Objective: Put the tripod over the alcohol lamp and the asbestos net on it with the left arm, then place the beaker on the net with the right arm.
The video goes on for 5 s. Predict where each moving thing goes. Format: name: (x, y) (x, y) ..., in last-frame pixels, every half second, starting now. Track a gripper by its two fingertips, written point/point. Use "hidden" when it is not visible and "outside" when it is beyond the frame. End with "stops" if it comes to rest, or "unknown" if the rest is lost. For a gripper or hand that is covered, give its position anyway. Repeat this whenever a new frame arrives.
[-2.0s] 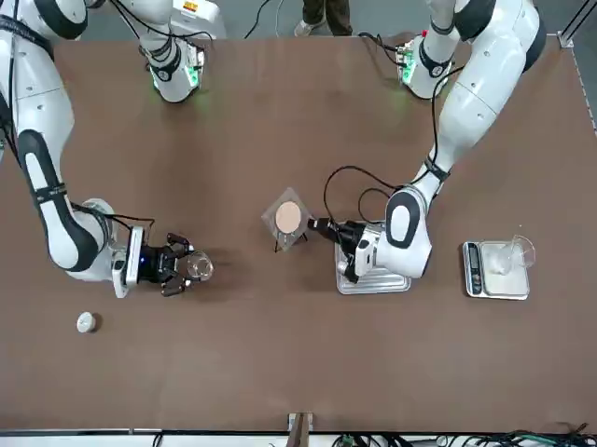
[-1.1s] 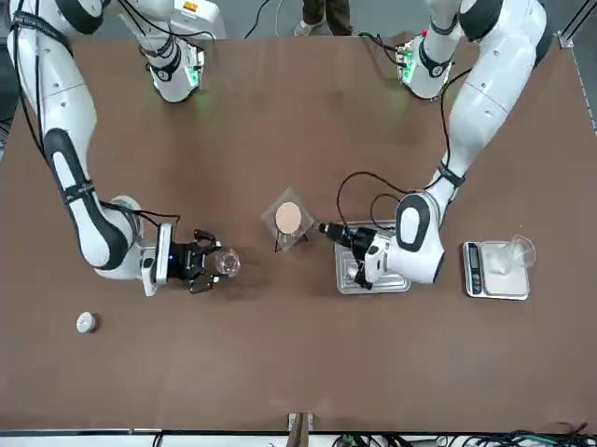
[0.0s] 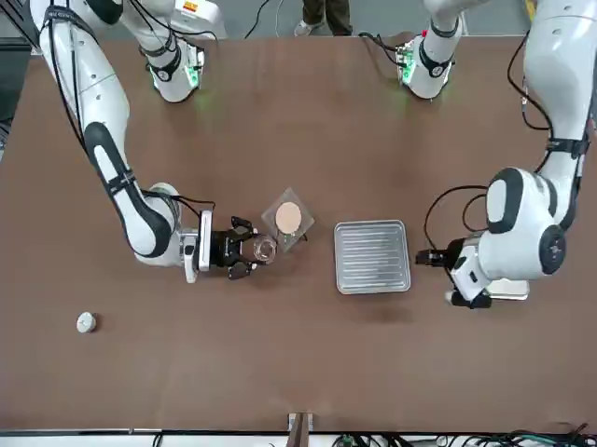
clear glass beaker: (265, 247) (276, 232) (285, 218) (288, 211) stops
left gripper: (266, 235)/(266, 263) (276, 219)/(278, 247) (284, 204)/(286, 231) (287, 197)/(289, 222) (287, 195)/(289, 221) (287, 194)/(289, 221) (287, 193)/(289, 221) (287, 191)/(289, 224) (286, 189)/(287, 227) (282, 191)/(282, 230) (274, 192)/(272, 232)
right gripper: (416, 254)/(416, 261) (460, 246)/(460, 254) (473, 232)/(474, 241) (487, 218)/(489, 226) (497, 211)/(499, 218) (500, 207)/(502, 215) (497, 204)/(500, 212) (497, 204)/(500, 212) (496, 202)/(499, 210) (493, 193)/(495, 200) (493, 188)/(496, 196)

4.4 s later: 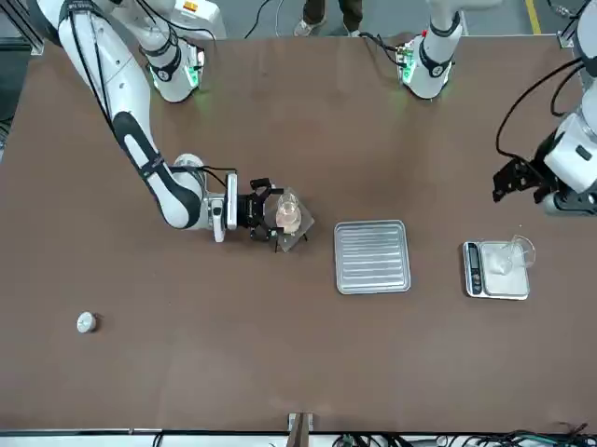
left gripper: (284, 191)/(284, 230) (276, 192)/(274, 232) (268, 193)/(265, 233) (261, 195)/(258, 235) (257, 204)/(253, 248) (251, 228)/(242, 275) (240, 242)/(228, 289) (232, 248)/(219, 296) (208, 260)/(193, 307) (176, 283)/(155, 328) (149, 306)/(119, 342)

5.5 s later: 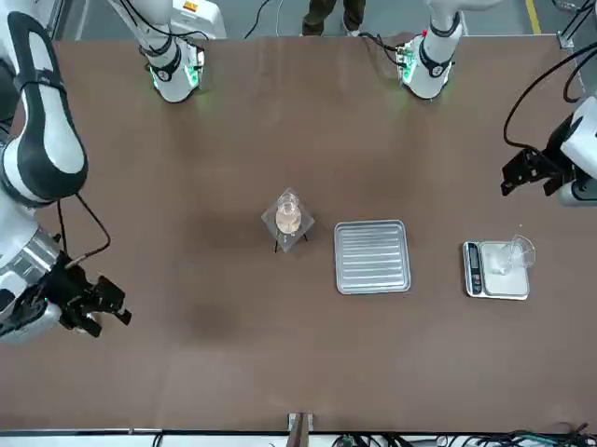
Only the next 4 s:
left gripper: (128, 322)/(98, 334) (121, 315)/(91, 321) (99, 272)/(83, 271) (82, 237)/(79, 229) (88, 230)/(89, 222) (84, 228)/(88, 220) (83, 224)/(87, 216) (85, 220)/(89, 211) (85, 218)/(89, 210)
right gripper: (502, 186)/(505, 195) (500, 183)/(503, 192) (498, 183)/(501, 191) (496, 181)/(499, 189) (493, 173)/(496, 181) stops

